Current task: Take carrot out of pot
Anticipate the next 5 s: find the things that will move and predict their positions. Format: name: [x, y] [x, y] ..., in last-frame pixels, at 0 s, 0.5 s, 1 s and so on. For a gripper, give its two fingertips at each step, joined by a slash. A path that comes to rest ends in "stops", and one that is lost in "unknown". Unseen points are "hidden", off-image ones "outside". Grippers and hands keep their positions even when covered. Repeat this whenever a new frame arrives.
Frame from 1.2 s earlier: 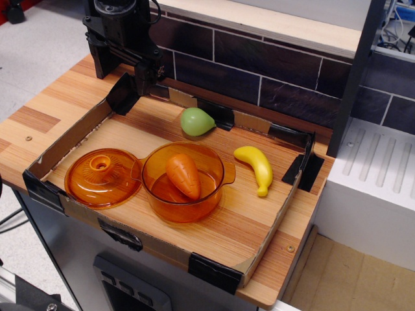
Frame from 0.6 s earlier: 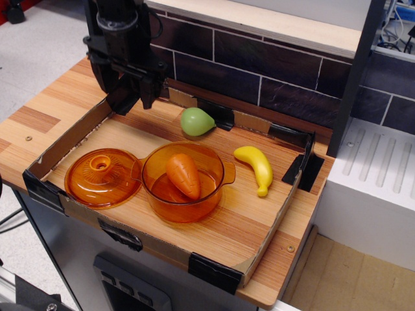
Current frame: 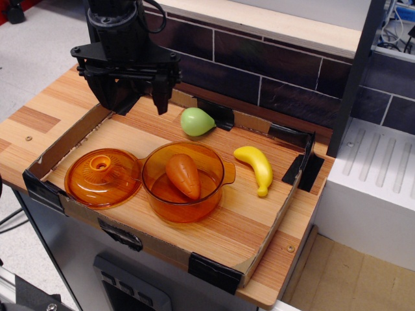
orange toy carrot: [184, 175] [184, 175] [184, 175] [187, 172] [189, 169] [187, 168] [182, 168] [171, 138] [194, 167] [205, 206] [211, 231]
transparent orange pot: [184, 181] [184, 181] [184, 181] [183, 179] [185, 175] [186, 172] [185, 170] [182, 168] stops
black robot gripper: [110, 109]/[162, 114] [141, 148]/[199, 146] [150, 170]/[205, 166] [156, 178]/[211, 174] [160, 186]/[212, 183] [161, 187]/[207, 185] [162, 187]/[199, 186] [154, 162]/[192, 158] [174, 189]/[216, 189] [183, 224]/[224, 229] [188, 246]/[235, 255]

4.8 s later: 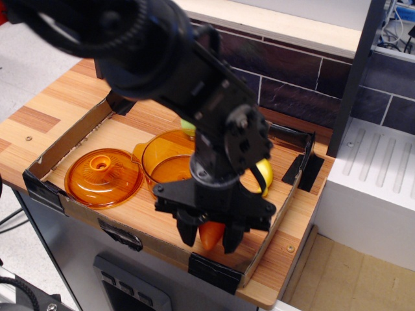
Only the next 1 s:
orange toy carrot: [211, 229] [211, 235] [222, 233]
black robot gripper: [189, 246]/[229, 253] [187, 248]/[244, 258] [185, 238]/[249, 248]

